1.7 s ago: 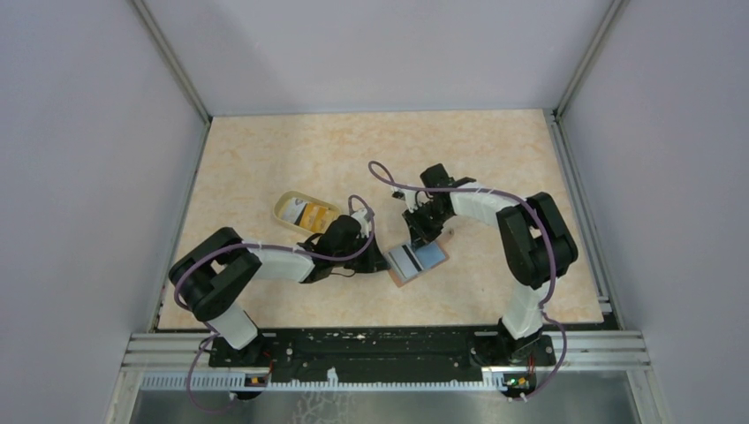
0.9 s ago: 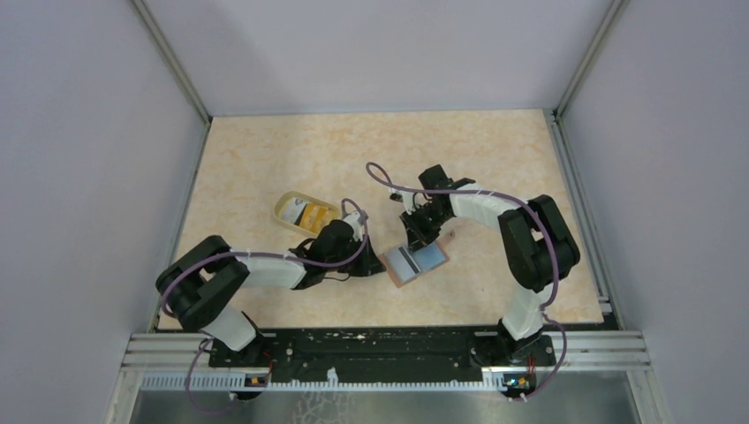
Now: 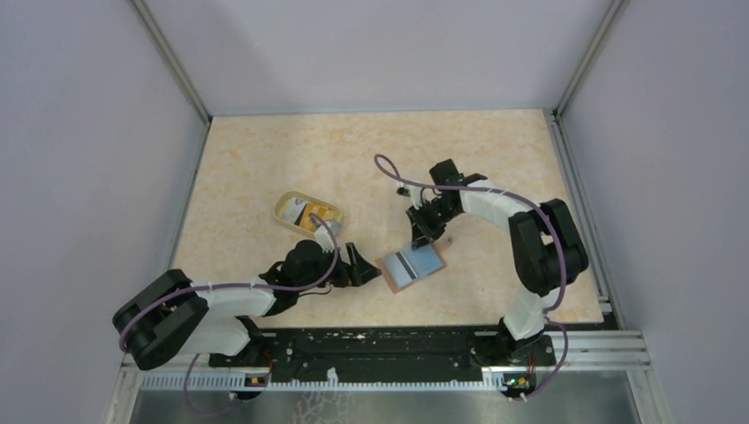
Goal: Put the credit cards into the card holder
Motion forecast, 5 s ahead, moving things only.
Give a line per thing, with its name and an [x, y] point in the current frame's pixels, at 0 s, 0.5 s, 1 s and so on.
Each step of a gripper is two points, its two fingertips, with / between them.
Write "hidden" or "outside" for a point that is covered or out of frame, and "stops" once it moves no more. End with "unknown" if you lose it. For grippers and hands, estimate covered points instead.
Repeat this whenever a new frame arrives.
robot's left gripper: [361, 271]/[380, 271] [371, 277]/[387, 269] [380, 274]/[393, 263] [387, 270]/[394, 265] [386, 266]/[394, 259] [382, 277]/[394, 267] [389, 278]/[401, 266] [395, 266]/[403, 258] [386, 266]/[398, 256] [378, 277]/[392, 266] [385, 279]/[396, 270]
robot's right gripper: [412, 248]/[413, 247] [427, 247]/[427, 246] [427, 247]/[427, 246] [426, 247]/[427, 246] [426, 246]/[427, 246] [433, 244]/[434, 242] stops

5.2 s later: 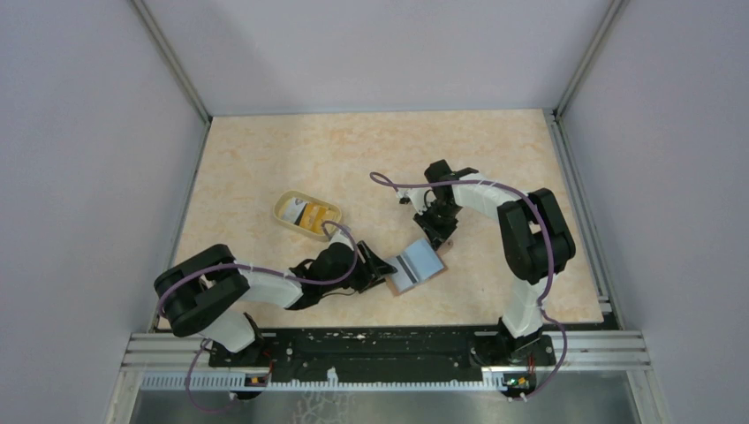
robot's left gripper: [385, 277]/[396, 269] [394, 267]/[402, 260] [411, 258]/[419, 253] [417, 257]/[424, 254] stops
robot's right gripper: [434, 249]/[434, 248] [433, 250]/[434, 249] [432, 250]/[433, 249] [438, 228]/[441, 225] [444, 242]/[448, 238] stops

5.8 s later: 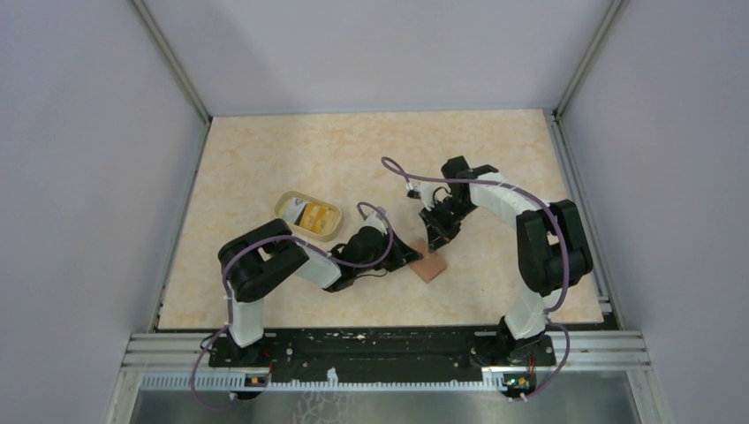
yellow oval tray with cards: [309, 214] [309, 214] [309, 214] [309, 214] [309, 214] [309, 214] [309, 214] [309, 214] [309, 214] [309, 214] [310, 199]
robot's left gripper: [421, 255]/[421, 255] [421, 256]/[421, 256] [421, 256]/[421, 256] [421, 256]/[421, 256] [421, 256]/[421, 256] [421, 256]/[421, 256] [420, 257]/[420, 257] [407, 250]/[413, 249] [352, 203]/[378, 212] [315, 255]/[324, 252] [309, 235]/[314, 230]
robot's right gripper: [430, 250]/[430, 250] [429, 250]/[429, 250] [427, 253]/[427, 253] [427, 254]/[427, 254] [426, 256]/[426, 256] [426, 259]/[426, 259] [425, 263]/[425, 263] [433, 235]/[438, 227] [436, 233]/[450, 201] [427, 288]/[432, 256] [417, 265]/[424, 244]

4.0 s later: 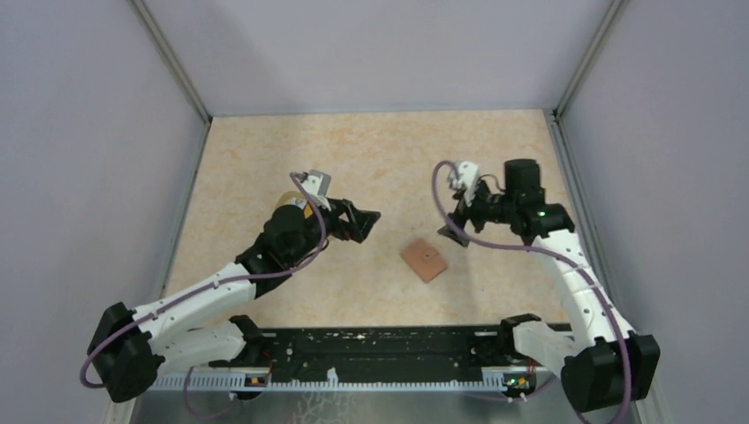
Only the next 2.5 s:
brown card holder: [424, 260] hidden hidden hidden [445, 169] [445, 169]
yellow oval tray with cards: [309, 214] [309, 214] [310, 200] [307, 160] [304, 152] [304, 151]
robot's left gripper: [353, 203]/[378, 213] [315, 255]/[325, 252] [308, 236]/[314, 231] [324, 184]/[326, 181] [321, 184]/[329, 176] [318, 165]/[328, 167]
robot's right gripper: [438, 230]/[452, 198] [427, 288]/[432, 256] [417, 266]/[424, 244] [437, 202]/[446, 191] [439, 176]/[462, 156] [453, 136]/[489, 126]

